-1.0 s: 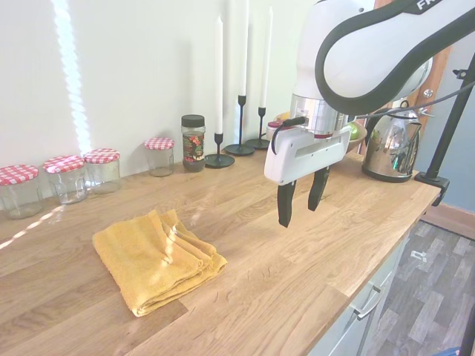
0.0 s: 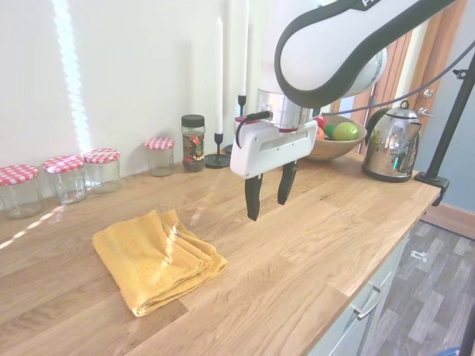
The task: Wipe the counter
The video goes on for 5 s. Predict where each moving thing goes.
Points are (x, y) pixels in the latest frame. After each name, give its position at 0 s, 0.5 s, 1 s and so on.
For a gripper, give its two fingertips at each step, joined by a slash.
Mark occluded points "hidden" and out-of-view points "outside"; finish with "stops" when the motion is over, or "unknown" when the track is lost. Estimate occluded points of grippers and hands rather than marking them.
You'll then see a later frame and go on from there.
folded yellow towel: (157, 260) (157, 260) (157, 260) (157, 259) (157, 259) (157, 257) (162, 254) (163, 252) (169, 244) (198, 227) (232, 209)
robot gripper: (254, 220)/(281, 204) (209, 227)/(240, 207) (164, 234)/(200, 210) (135, 252)/(174, 224) (134, 262)/(170, 234) (135, 260)/(167, 234) (142, 254)/(158, 234) (146, 249)/(154, 236) (153, 242)/(160, 230) (183, 225)/(190, 215) (218, 206)/(225, 197)

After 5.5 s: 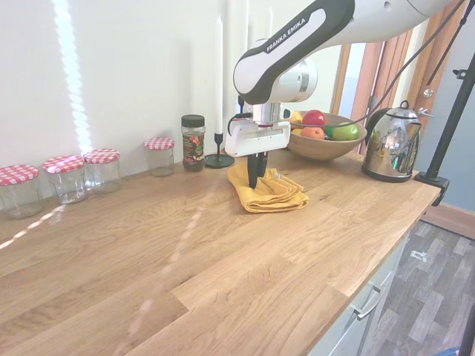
folded yellow towel: (266, 190) (268, 189) (271, 188) (247, 198) (218, 213) (186, 234) (168, 247) (160, 254) (155, 257) (146, 264) (139, 271)
robot gripper: (253, 188)/(260, 180) (255, 187)/(263, 179) (258, 186)/(266, 179) (233, 196)/(241, 187) (203, 211)/(211, 201) (170, 232)/(177, 221) (151, 245)/(158, 232) (142, 251)/(149, 238) (135, 256)/(148, 237) (124, 264)/(150, 238) (115, 271)/(151, 242)

